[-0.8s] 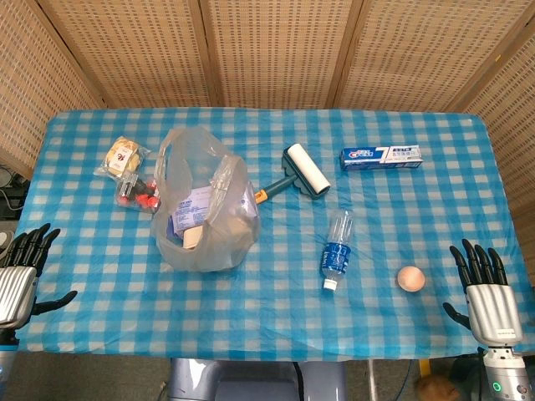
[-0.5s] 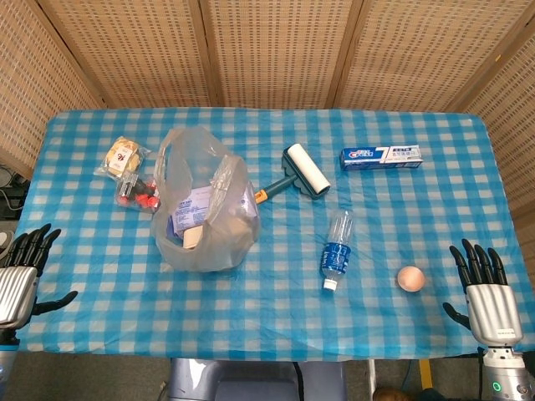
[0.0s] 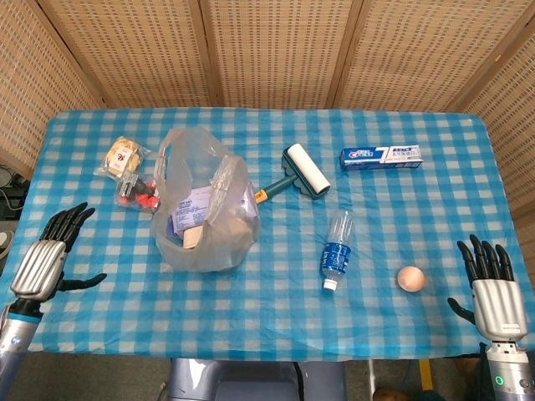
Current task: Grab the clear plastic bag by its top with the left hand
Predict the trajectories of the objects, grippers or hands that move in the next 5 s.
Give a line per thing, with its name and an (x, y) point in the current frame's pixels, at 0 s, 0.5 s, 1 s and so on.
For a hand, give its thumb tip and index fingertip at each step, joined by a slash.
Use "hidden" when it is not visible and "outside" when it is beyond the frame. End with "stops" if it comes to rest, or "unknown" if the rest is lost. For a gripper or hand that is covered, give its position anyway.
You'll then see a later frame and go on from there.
clear plastic bag with items: (206, 205) (205, 206) (210, 209) (211, 209) (212, 211) (213, 213) (216, 212) (217, 211) (218, 213) (222, 216) (225, 218)
left robot hand: (106, 275)/(94, 209) (161, 249)/(154, 168) (200, 240)/(207, 159) (206, 241)/(218, 163) (204, 252)/(225, 177) (205, 256)/(233, 187) (225, 233)/(252, 174) (234, 224)/(260, 168) (241, 228)/(271, 175) (251, 228)/(287, 177) (265, 229)/(298, 183)
right robot hand: (448, 299)/(459, 242) (459, 295)/(473, 238) (460, 294)/(475, 237) (461, 294)/(476, 237) (461, 294)/(475, 237) (459, 295)/(473, 238) stops

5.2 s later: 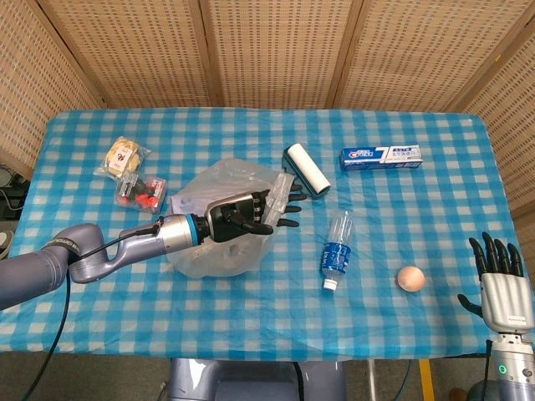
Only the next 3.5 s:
clear plastic bag with items: (226, 218) (226, 219) (223, 218) (219, 216) (218, 214) (211, 216) (210, 214) (216, 201)
left robot hand: (273, 231)/(302, 187) (278, 221)/(293, 188) (272, 203)/(277, 183) (258, 181)/(265, 169) (242, 162)/(255, 154) (237, 167)/(215, 177) (231, 165)/(201, 176) (227, 140)/(191, 159)

